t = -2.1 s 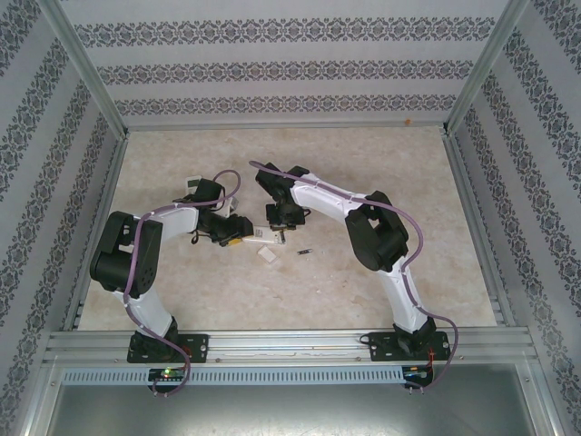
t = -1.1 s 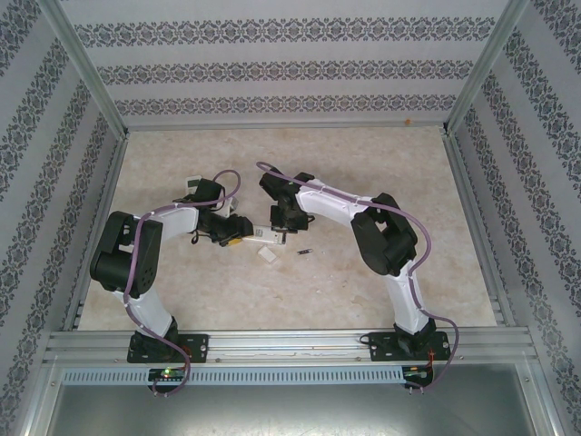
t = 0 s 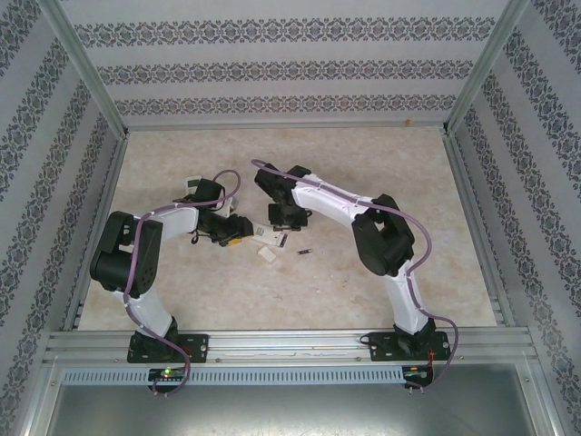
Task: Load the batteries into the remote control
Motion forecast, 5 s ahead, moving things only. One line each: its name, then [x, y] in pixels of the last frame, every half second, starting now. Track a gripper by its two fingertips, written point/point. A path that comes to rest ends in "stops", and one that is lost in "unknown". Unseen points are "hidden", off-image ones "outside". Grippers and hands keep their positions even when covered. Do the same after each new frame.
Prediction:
small black battery: [305, 252] [305, 252] [305, 253] [305, 256] [300, 245] hidden hidden hidden [298, 273] [298, 274] [294, 270]
robot's left gripper: [241, 239]/[252, 235] [236, 233]/[253, 227] [232, 226]/[252, 221] [232, 226]/[252, 221] [232, 226]/[252, 221] [226, 233]/[245, 226] [227, 231]/[245, 224] [227, 231]/[245, 224] [227, 230]/[245, 222] [226, 230]/[245, 223] [222, 227]/[245, 220]
robot's right gripper: [283, 229]/[291, 229] [313, 246]/[326, 251] [304, 248]/[315, 254] [308, 251]/[311, 252] [290, 230]/[290, 230] [281, 249]/[280, 248] [294, 279]/[292, 276] [275, 255]/[280, 244] [303, 269]/[315, 276] [296, 272]/[305, 279] [293, 266]/[294, 266]

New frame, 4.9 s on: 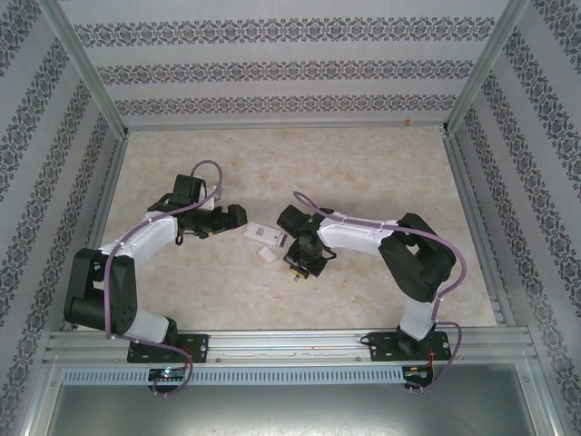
small black battery: [298, 275] [278, 249] [281, 242] stops
robot's right gripper: [299, 273]/[300, 274] [279, 245]/[279, 245] [282, 240]/[283, 240] [279, 240]/[284, 241] [279, 239]/[282, 240] [279, 234]/[284, 236] [275, 239]/[280, 241] [276, 242]/[281, 244] [278, 244]/[281, 245] [276, 242]/[282, 243] [279, 239]/[284, 241]

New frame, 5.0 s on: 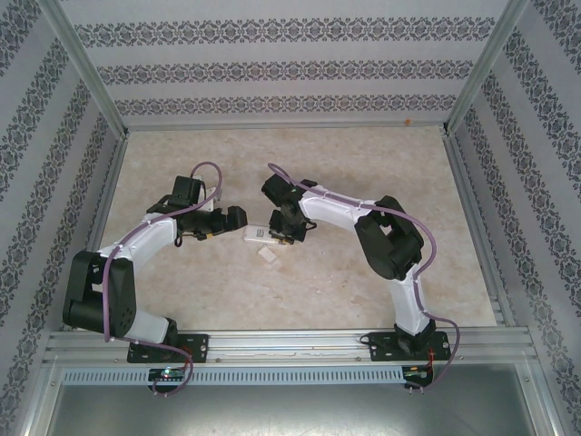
robot's right gripper: [280, 239]/[284, 241] [281, 238]/[285, 239] [280, 236]/[288, 237] [282, 232]/[285, 233] [281, 235]/[284, 236] [281, 234]/[282, 234] [273, 222]/[277, 223] [284, 234]/[289, 234] stops

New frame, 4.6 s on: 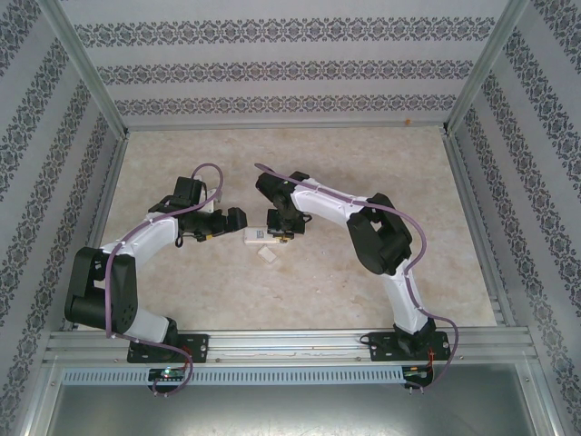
white battery cover: [267, 254] [267, 254] [267, 254] [277, 237] [286, 221] [293, 206] [290, 202] [286, 198] [282, 196] [280, 202] [283, 236]
robot's left gripper: [220, 231]/[244, 224] [220, 231]/[244, 224] [218, 231]/[243, 224] [205, 234]/[232, 224] [200, 239]/[226, 227] [239, 186]/[259, 210] [265, 176]/[274, 216] [286, 177]/[292, 211] [284, 175]/[290, 196] [279, 191]/[284, 215] [282, 264]/[278, 283]
robot's right gripper: [282, 237]/[284, 237] [284, 236]/[285, 236] [273, 226]/[285, 227] [251, 255]/[265, 250] [260, 253]/[261, 253] [295, 189]/[296, 189] [298, 185]/[298, 186] [279, 187]/[280, 187] [277, 182]/[278, 183] [312, 162]/[317, 170] [340, 191]/[346, 199]

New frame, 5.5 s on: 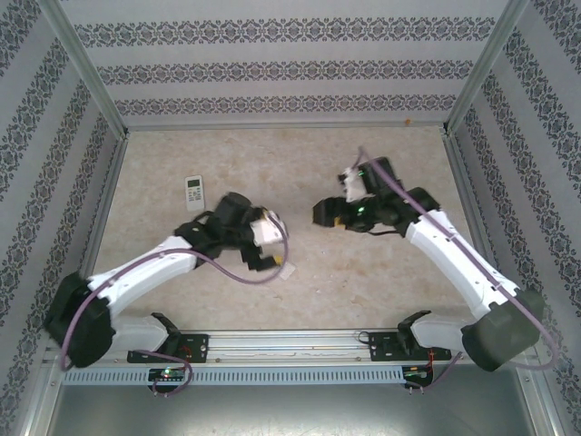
white battery cover: [286, 271] hidden hidden hidden hidden hidden [255, 231] hidden hidden [267, 266] [267, 266]
robot's left gripper: [272, 223]/[279, 257] [211, 214]/[236, 211] [212, 220]/[234, 212] [226, 213]/[242, 203] [256, 224]/[264, 221] [260, 226]/[262, 225] [248, 232]/[250, 233] [261, 254]/[261, 255] [266, 253]/[272, 269] [254, 251]/[285, 259] [215, 229]/[241, 217]
robot's right gripper: [314, 218]/[335, 222] [279, 283]/[304, 265] [278, 278]/[292, 265] [271, 231]/[285, 222] [258, 231]/[270, 219] [254, 237]/[268, 221] [312, 196]/[339, 191] [355, 206]/[384, 212] [357, 215]/[387, 219] [341, 223]/[370, 216] [277, 279]/[289, 252]

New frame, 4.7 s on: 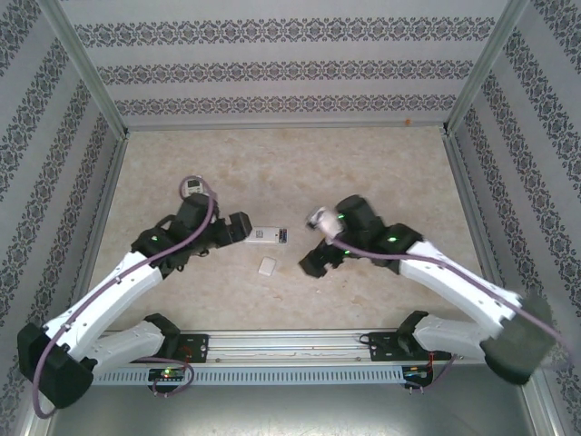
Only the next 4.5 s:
white battery cover: [267, 266] [267, 266] [267, 266] [267, 266] [267, 266] hidden [266, 268] [265, 270] [279, 244] [282, 233]
robot's left gripper: [217, 234]/[246, 225] [217, 230]/[242, 218] [213, 226]/[235, 213] [214, 226]/[236, 211] [214, 226]/[236, 211] [213, 228]/[234, 214] [213, 232]/[234, 218] stops
robot's right gripper: [302, 260]/[322, 237] [269, 276]/[281, 249] [263, 275]/[274, 250] [262, 283]/[269, 262] [271, 268]/[276, 248] [266, 280]/[270, 254] [266, 282]/[271, 259] [268, 277]/[270, 263] [290, 243]/[292, 227] [286, 238]/[286, 224]

